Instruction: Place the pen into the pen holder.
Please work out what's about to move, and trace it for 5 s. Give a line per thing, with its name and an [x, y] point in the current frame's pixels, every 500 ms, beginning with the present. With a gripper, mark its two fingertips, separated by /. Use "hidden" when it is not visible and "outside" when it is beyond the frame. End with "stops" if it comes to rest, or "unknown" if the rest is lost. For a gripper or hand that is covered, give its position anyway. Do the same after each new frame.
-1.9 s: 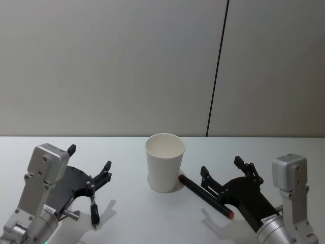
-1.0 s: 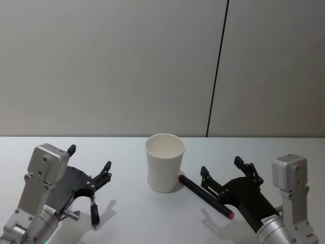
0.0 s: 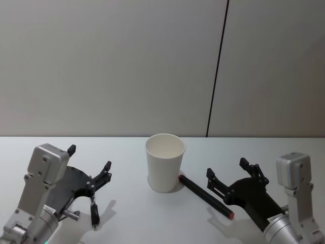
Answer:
robot's right gripper: [209, 169]/[242, 158] [217, 177]/[248, 164] [209, 183]/[237, 168] [202, 187]/[228, 173] [196, 191]/[221, 177] [195, 192]/[218, 176] [194, 196]/[218, 180] [192, 201]/[216, 186] [197, 199]/[211, 190] [202, 197]/[207, 194] [202, 196]/[207, 193]

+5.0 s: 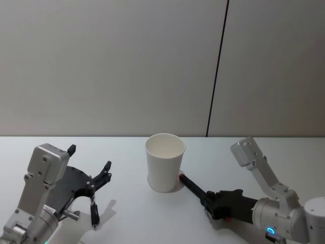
black marker with red ends: [205, 197] [206, 180] [216, 147] [224, 109] [210, 98] [190, 102] [178, 108] [171, 114] [164, 118] [161, 121] [157, 124]
robot's right gripper: [202, 196]/[207, 193] [204, 180]/[209, 178] [215, 147]/[220, 146] [226, 108]/[231, 107] [210, 94]/[215, 94] [190, 103]/[195, 102] [178, 108]/[183, 107] [170, 113]/[176, 112] [163, 118]/[169, 117] [161, 120]/[167, 119] [157, 121]/[163, 119]

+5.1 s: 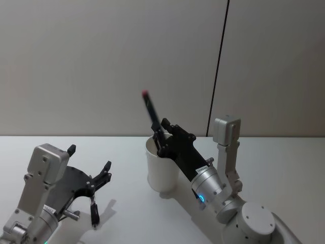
black marker with red ends: [156, 125] [164, 149] stops
robot's left gripper: [73, 145]/[107, 162] [73, 145]/[107, 162] [73, 145]/[107, 162] [73, 145]/[107, 162] [73, 145]/[107, 162] [73, 145]/[107, 162] [73, 145]/[107, 162] [73, 145]/[107, 162] [74, 146]/[108, 163] [76, 158]/[110, 173] [77, 172]/[110, 186]
robot's right gripper: [157, 121]/[163, 119] [148, 122]/[168, 117] [144, 124]/[172, 116] [161, 118]/[189, 112] [182, 117]/[211, 113] [188, 131]/[217, 126] [199, 158]/[231, 149] [204, 167]/[237, 157] stops

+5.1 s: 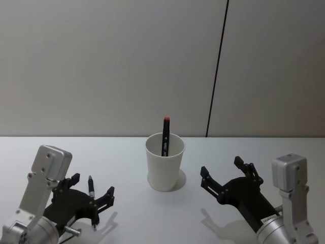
black and silver ballpoint pen: [92, 202] [92, 202] [92, 202] [92, 202] [92, 202] [93, 202] [93, 201] [92, 198] [89, 182] [88, 160] [98, 140]
robot's left gripper: [77, 174]/[110, 188] [78, 185]/[110, 197] [75, 193]/[107, 204] [74, 195]/[106, 205] [74, 196]/[106, 204] [79, 197]/[101, 202] [86, 200]/[92, 201] [86, 199]/[91, 200] [83, 185]/[89, 186] [80, 163]/[85, 164] [89, 141]/[95, 142]

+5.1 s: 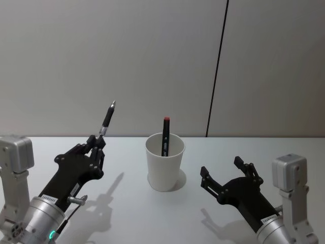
black and silver ballpoint pen: [101, 136] [123, 131] [149, 139] [161, 146] [169, 153] [172, 154] stops
robot's left gripper: [93, 137]/[98, 138] [114, 130]/[119, 132] [143, 138]/[147, 141] [159, 149]/[162, 153] [162, 152]/[166, 156] stops
robot's right gripper: [204, 167]/[237, 157] [204, 167]/[237, 157] [204, 167]/[237, 157] [204, 167]/[237, 157] [203, 168]/[235, 157] [205, 164]/[234, 152] [209, 161]/[233, 153] [206, 159]/[223, 156] [194, 150]/[209, 152] [179, 144]/[196, 147] [172, 138]/[191, 143]

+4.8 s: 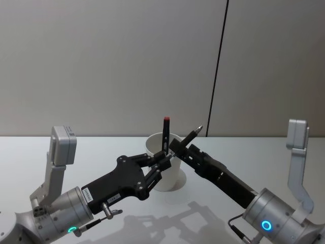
black and silver ballpoint pen: [172, 155] [172, 155] [172, 155] [172, 155] [172, 155] [173, 155] [175, 155] [176, 154] [178, 151] [191, 129] [196, 106]
robot's left gripper: [164, 153]/[167, 157] [164, 153]/[167, 157] [164, 153]/[167, 157] [164, 153]/[167, 157] [164, 153]/[167, 157] [164, 153]/[167, 157] [164, 152]/[169, 158] [161, 146]/[175, 163] [157, 143]/[178, 168] stops
robot's right gripper: [174, 140]/[192, 145] [171, 135]/[189, 141] [169, 133]/[186, 140] [173, 130]/[189, 138] [177, 130]/[188, 136] [182, 133]/[186, 135] [183, 133]/[186, 135] [183, 134]/[186, 135] [186, 129]/[189, 130] [200, 107]/[203, 108] [203, 85]/[207, 85]

